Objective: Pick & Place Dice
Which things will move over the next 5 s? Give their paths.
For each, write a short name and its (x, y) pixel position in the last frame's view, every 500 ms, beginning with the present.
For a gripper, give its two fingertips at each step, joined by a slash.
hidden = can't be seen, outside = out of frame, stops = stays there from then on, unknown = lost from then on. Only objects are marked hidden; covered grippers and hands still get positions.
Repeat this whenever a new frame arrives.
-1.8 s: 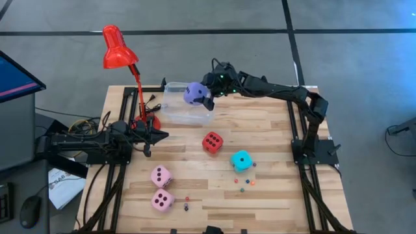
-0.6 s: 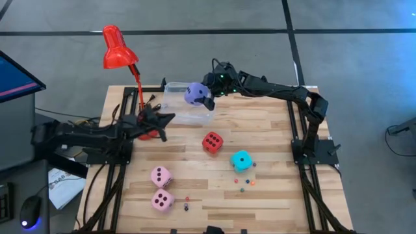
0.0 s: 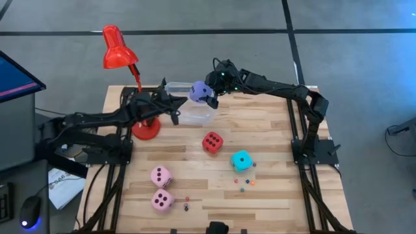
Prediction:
purple die: (201, 92) (202, 94) (203, 96) (203, 103) (201, 111) stops
robot's left gripper: (189, 99)/(189, 99) (202, 92)/(202, 92) (203, 89)/(203, 89) (200, 90)/(200, 90) (196, 89)/(196, 89) (182, 94)/(182, 94) (171, 104)/(171, 104) (171, 108)/(171, 108) stops
robot's right gripper: (200, 99)/(203, 84) (200, 100)/(204, 84) (199, 103)/(201, 87) (197, 101)/(199, 84) (196, 98)/(198, 82) (203, 97)/(206, 81) (217, 100)/(219, 84) (232, 107)/(237, 92) (229, 106)/(234, 92) (229, 107)/(234, 93) (229, 93)/(235, 80)

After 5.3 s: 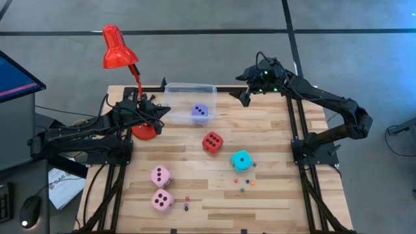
purple die: (200, 113) (200, 113) (200, 113) (200, 113) (200, 113) (201, 113) (203, 115) (208, 118) (210, 117) (218, 116) (222, 119)
clear plastic container: (189, 104) (189, 104) (189, 104) (189, 104) (189, 104) (190, 104) (193, 107) (198, 114) (198, 114) (207, 112) (212, 113)
robot's right gripper: (229, 94)/(235, 80) (223, 103)/(229, 89) (219, 113)/(228, 98) (217, 98)/(227, 87) (211, 99)/(221, 91) (212, 99)/(220, 94) (212, 100)/(218, 96) (214, 99)/(216, 98) (214, 95)/(216, 94) (226, 96)/(228, 95) (240, 99)/(242, 99)

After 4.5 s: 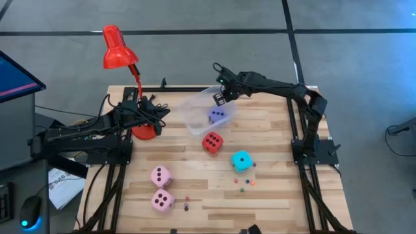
purple die: (218, 116) (222, 119) (226, 121) stops
clear plastic container: (207, 112) (212, 113) (216, 115) (218, 116) stops
robot's right gripper: (226, 96)/(228, 95) (240, 99)/(242, 99) (242, 106)/(244, 105) (241, 106)/(245, 105) (237, 103)/(244, 100) (215, 100)/(216, 99) (205, 104)/(205, 104) (198, 103)/(198, 103) (201, 98)/(201, 98) (204, 98)/(204, 98) (207, 104)/(207, 104)

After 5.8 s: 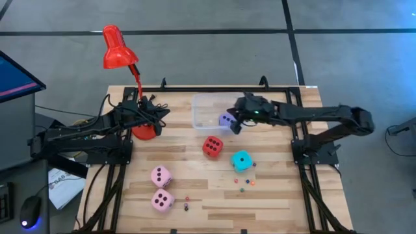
clear plastic container: (219, 113) (219, 113) (219, 113) (216, 113) (213, 113) (212, 113) (211, 111) stops
robot's left gripper: (170, 110)/(170, 110) (170, 110)/(170, 110) (171, 111)/(171, 111) (171, 111)/(171, 111) (171, 111)/(171, 111) (171, 111)/(171, 111) (171, 111)/(171, 111) (171, 112)/(171, 112) (178, 113)/(178, 113) (180, 107)/(180, 107) (185, 104)/(185, 104)
robot's right gripper: (227, 111)/(227, 111) (242, 110)/(242, 110) (242, 115)/(242, 115) (224, 131)/(224, 131) (217, 138)/(217, 138) (219, 132)/(219, 132) (206, 138)/(206, 137) (208, 135)/(208, 135) (232, 110)/(233, 110) (233, 104)/(233, 104) (233, 110)/(233, 110)

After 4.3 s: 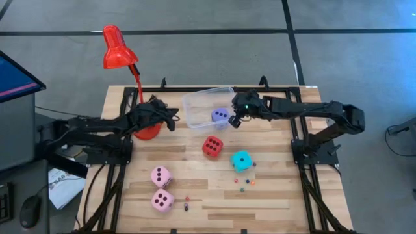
clear plastic container: (211, 110) (212, 109) (213, 108) (216, 105) (218, 102) stops
robot's left gripper: (179, 109)/(179, 109) (183, 105)/(183, 105) (186, 103)/(186, 103) (184, 100)/(184, 100) (185, 102)/(185, 102) (191, 102)/(191, 102) (199, 101)/(199, 101) (198, 99)/(198, 99) (198, 101)/(198, 101) (199, 105)/(199, 105) (199, 105)/(199, 105)
robot's right gripper: (232, 106)/(232, 106) (232, 106)/(232, 106) (235, 112)/(235, 112) (235, 114)/(235, 114) (228, 105)/(228, 105) (227, 104)/(227, 104) (226, 104)/(226, 104) (228, 103)/(228, 103) (228, 102)/(228, 102) (228, 102)/(228, 102) (244, 92)/(244, 92)

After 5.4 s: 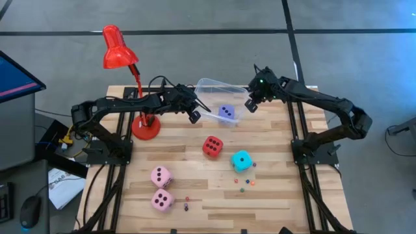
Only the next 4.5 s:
robot's left gripper: (199, 105)/(199, 105) (199, 105)/(199, 105) (200, 106)/(200, 106) (200, 106)/(200, 106) (199, 102)/(199, 102) (204, 117)/(204, 117) (206, 125)/(206, 125) (207, 125)/(207, 125) (210, 123)/(210, 123) (219, 132)/(219, 132)
robot's right gripper: (249, 96)/(249, 96) (245, 101)/(245, 101) (244, 95)/(244, 95) (242, 93)/(242, 93) (247, 87)/(247, 87) (247, 101)/(247, 101) (250, 105)/(250, 105) (256, 121)/(256, 121) (258, 132)/(258, 132) (260, 132)/(260, 132)

